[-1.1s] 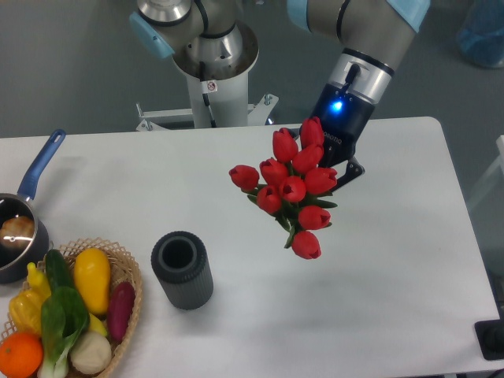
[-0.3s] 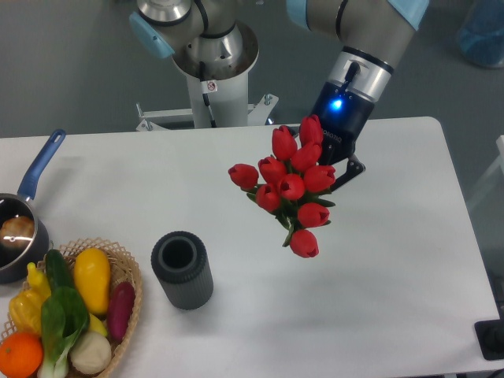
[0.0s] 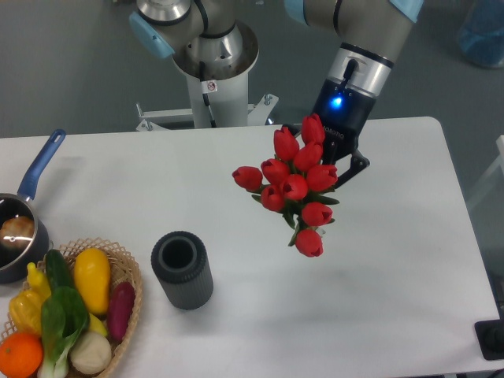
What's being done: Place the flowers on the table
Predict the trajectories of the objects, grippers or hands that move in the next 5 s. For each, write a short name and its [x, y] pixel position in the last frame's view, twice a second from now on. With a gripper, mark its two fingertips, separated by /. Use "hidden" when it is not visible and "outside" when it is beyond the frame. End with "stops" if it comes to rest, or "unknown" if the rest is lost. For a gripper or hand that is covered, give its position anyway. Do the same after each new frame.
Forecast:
bunch of red tulips: [296, 187] [293, 197] [291, 205] [290, 210] [291, 212] [290, 215] [284, 222] [279, 227] [276, 229] [273, 232] [272, 234]
gripper: [307, 207]/[288, 197] [317, 207]/[292, 195] [308, 211]/[290, 201] [309, 215]/[293, 204] [313, 212]/[299, 200] [308, 214]/[295, 201] [303, 223]/[291, 209] [299, 227]/[287, 211] [294, 229]/[282, 214] [292, 232]/[279, 214] [297, 238]/[276, 208]

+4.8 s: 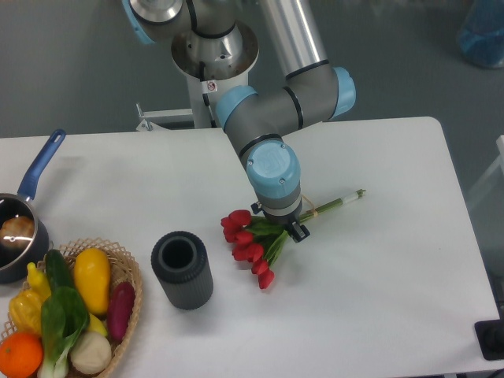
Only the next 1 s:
gripper: [293, 233]/[277, 213] [306, 237]/[280, 206] [314, 239]/[280, 212]

